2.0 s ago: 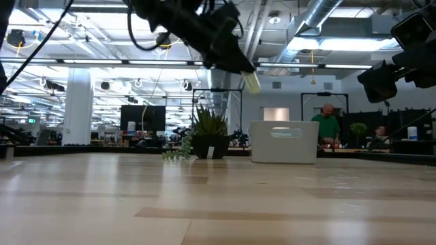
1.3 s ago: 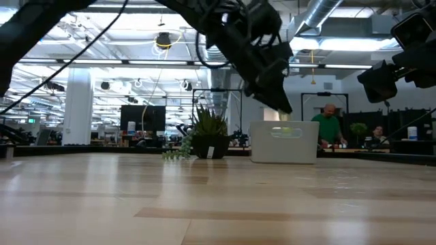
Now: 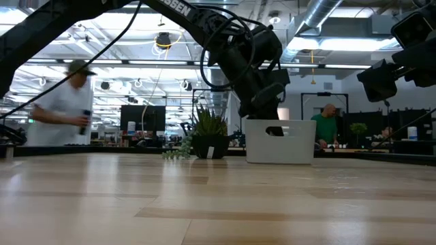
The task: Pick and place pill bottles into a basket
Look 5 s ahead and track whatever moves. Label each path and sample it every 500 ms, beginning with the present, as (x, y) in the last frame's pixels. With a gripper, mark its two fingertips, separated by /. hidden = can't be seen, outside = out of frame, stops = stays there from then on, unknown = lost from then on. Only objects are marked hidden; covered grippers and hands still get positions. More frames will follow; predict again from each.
robot's left gripper: (279, 131)/(283, 131) (279, 131)/(284, 130) (288, 96)/(292, 93) (259, 30)/(259, 19) (183, 16)/(184, 4) (100, 36)/(98, 15) outside outside outside outside outside

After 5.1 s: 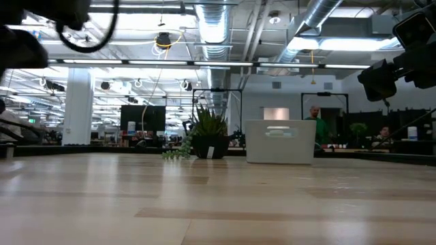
pink pill bottle: hidden (137, 159) (146, 160) (155, 160) (159, 161) (163, 161) (167, 160) (182, 154) (226, 123) (270, 91) (289, 89)
robot's left gripper: outside (185, 89)/(188, 88) (203, 70)/(205, 69) (168, 93)/(174, 89) (173, 131)/(185, 120) (170, 148)/(179, 143) (172, 159)/(180, 157) (185, 153)/(189, 153) (234, 124)/(240, 123) (264, 75)/(270, 73) (292, 81)/(298, 78)

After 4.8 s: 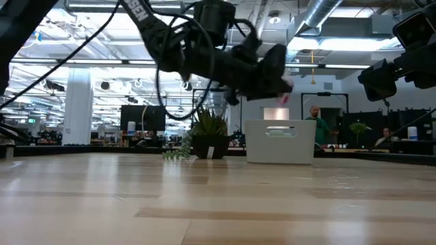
pink pill bottle: (285, 92) (294, 86) (301, 78) (307, 71) (308, 70) (308, 71) (307, 76) (308, 77) (309, 83) (310, 94) (308, 98)
robot's left gripper: (284, 86)/(290, 83) (294, 77)/(300, 74) (302, 72)/(308, 68) (307, 65)/(313, 60) (308, 63)/(315, 59) (308, 63)/(315, 59) (307, 67)/(314, 63) (308, 66)/(314, 63) (310, 68)/(320, 62) (299, 60)/(315, 54) (241, 36)/(252, 28)
robot's right gripper: (394, 65)/(360, 80) (394, 65)/(360, 80) (362, 70)/(344, 81) (342, 61)/(332, 72) (325, 61)/(319, 72) (314, 60)/(308, 71) (297, 61)/(294, 70) (296, 63)/(295, 66) (297, 67)/(295, 70) (299, 82)/(298, 84) (296, 86)/(296, 88)

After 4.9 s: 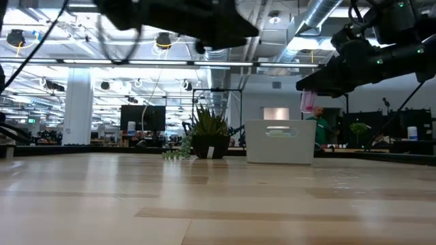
pink pill bottle: (309, 95) (302, 107) (297, 115) (292, 124) (290, 131) (290, 142) stops
robot's left gripper: (253, 37)/(265, 29) (227, 36)/(238, 28) (226, 35)/(237, 28) (226, 35)/(238, 28) (226, 36)/(237, 29) (219, 10)/(229, 0) outside outside outside outside outside
robot's right gripper: (297, 85)/(296, 87) (291, 95)/(291, 97) (285, 116)/(286, 117) (283, 120)/(284, 121) (282, 119)/(284, 121) (289, 68)/(287, 74) (335, 32)/(325, 42) outside/(359, 12) outside/(370, 3) (400, 4)/(376, 18) (393, 44)/(375, 53)

